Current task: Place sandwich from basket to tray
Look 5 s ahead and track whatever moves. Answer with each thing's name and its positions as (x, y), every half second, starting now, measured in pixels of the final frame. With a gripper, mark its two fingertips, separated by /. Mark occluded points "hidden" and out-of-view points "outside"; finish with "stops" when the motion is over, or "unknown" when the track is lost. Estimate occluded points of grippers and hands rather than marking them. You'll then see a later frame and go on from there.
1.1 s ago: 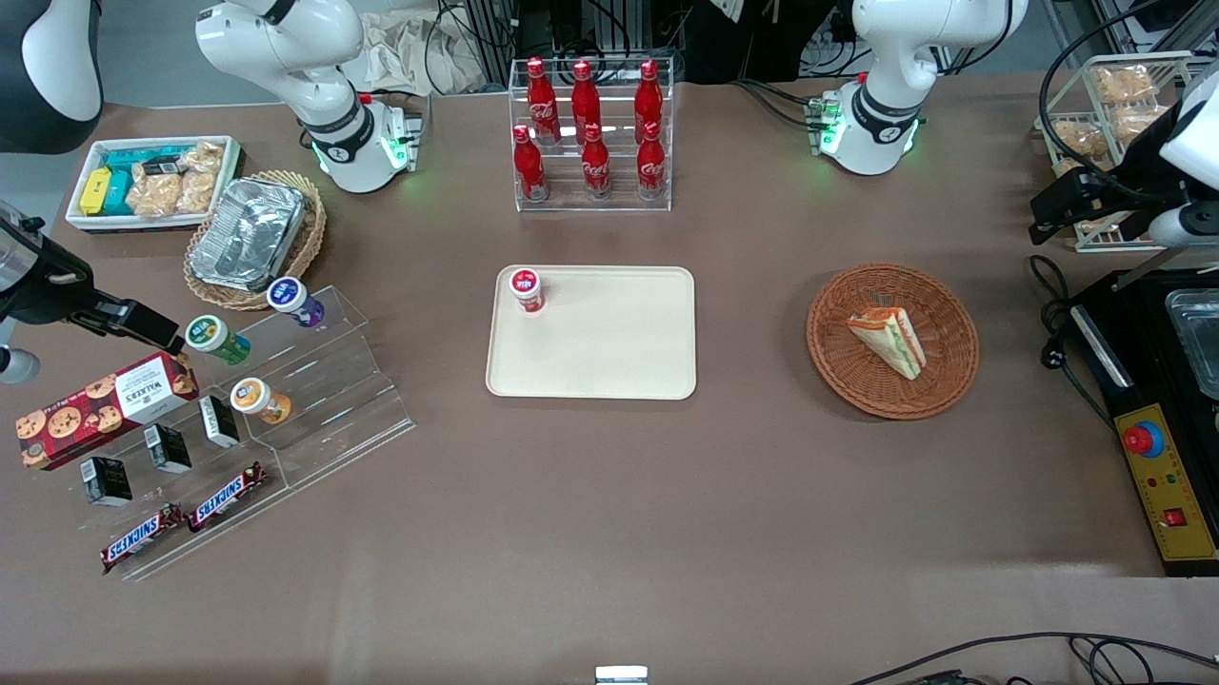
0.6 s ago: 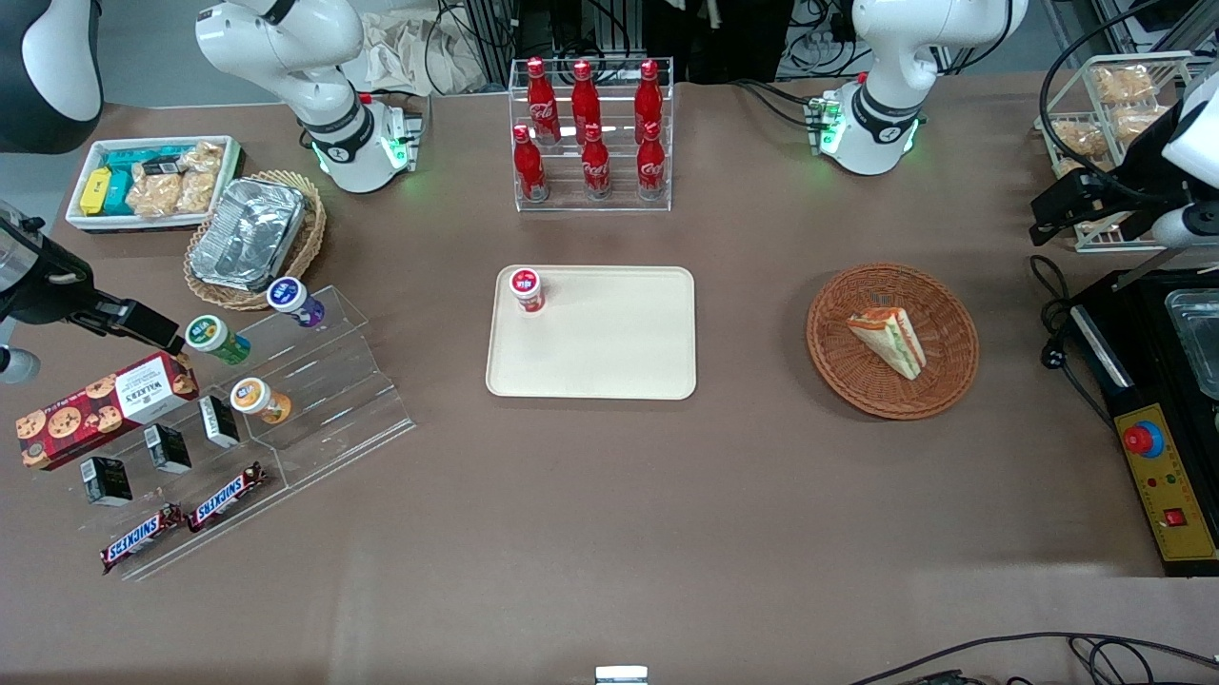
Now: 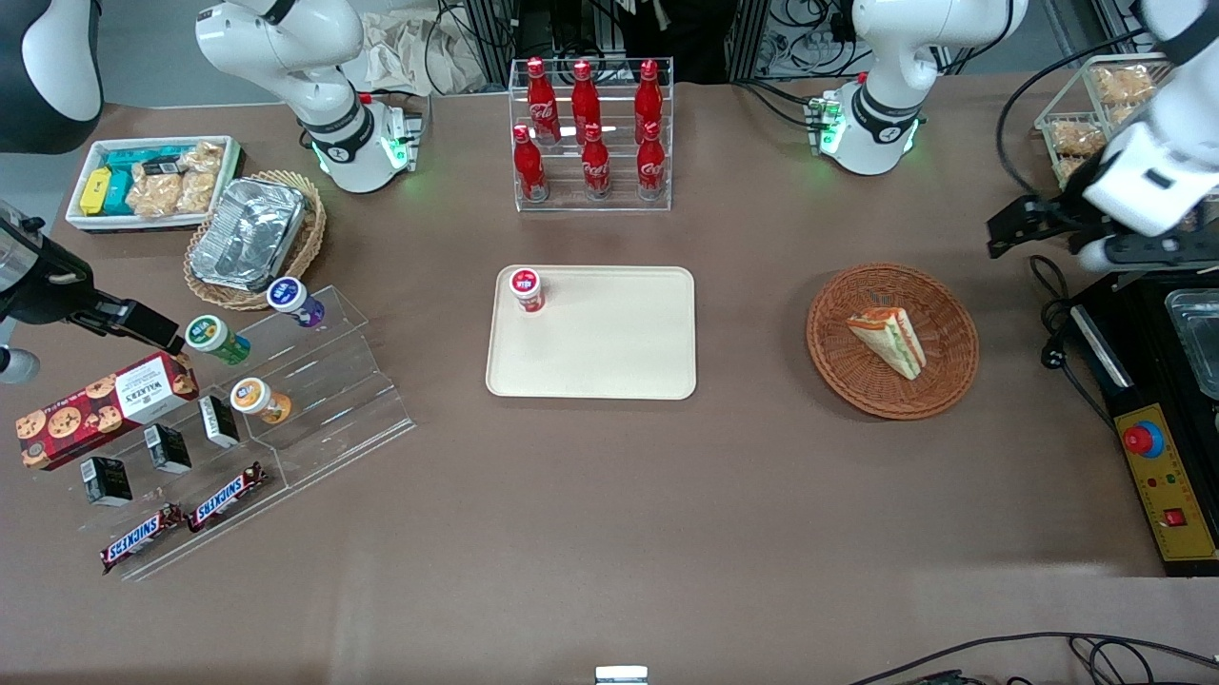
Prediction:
wrapped triangular sandwich: (890, 341) (890, 341) (890, 341) (890, 341) (890, 341) (890, 341) (890, 341) (920, 325) (963, 289) (892, 294) (809, 303)
gripper: (990, 253)/(1061, 249) (933, 282)/(986, 267) (905, 307)/(946, 278) (890, 333)/(925, 303) (881, 343)/(914, 312) (874, 345)/(906, 316) (883, 341)/(897, 327) (913, 320)/(921, 312) (961, 280)/(969, 274) (903, 254)/(914, 250) (802, 261)/(813, 259)

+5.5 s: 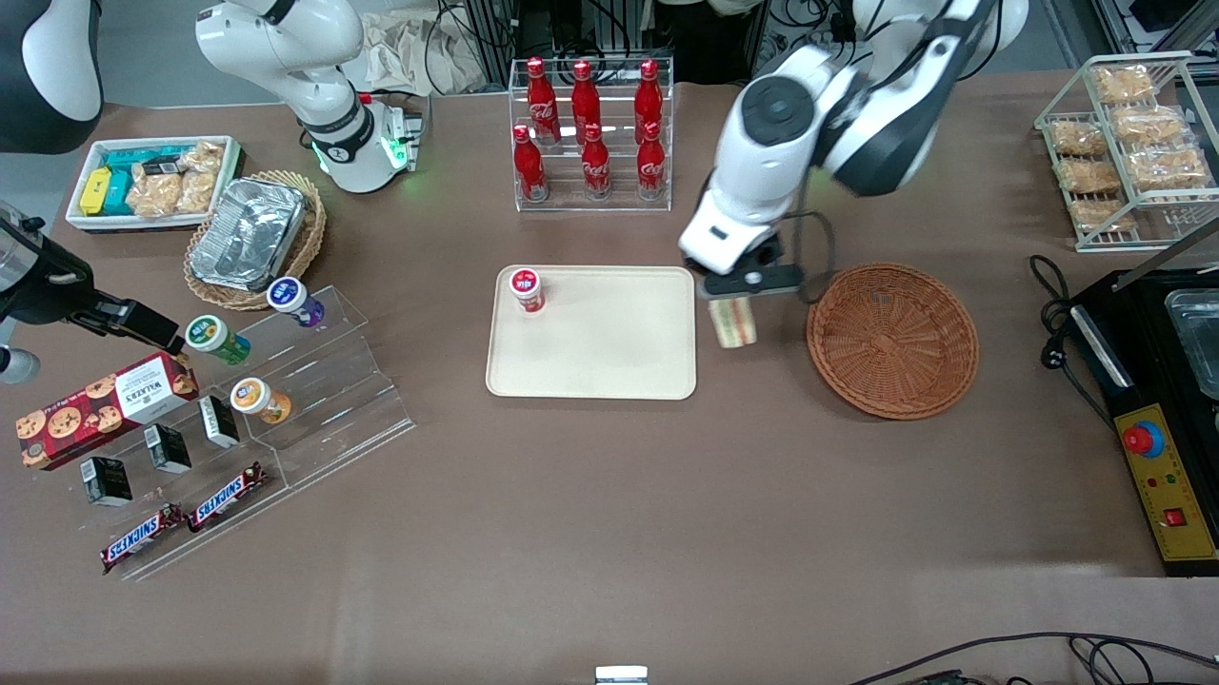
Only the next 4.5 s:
wrapped triangular sandwich: (731, 312) (678, 332) stops
gripper: (717, 283)/(727, 282) (664, 305)/(673, 304) (655, 314)/(664, 315) (666, 321)/(674, 322) (663, 322)/(680, 323) (656, 319)/(705, 321) (742, 339)/(800, 331) (869, 340)/(934, 330) (965, 296)/(1040, 292) (1004, 267)/(1085, 262)

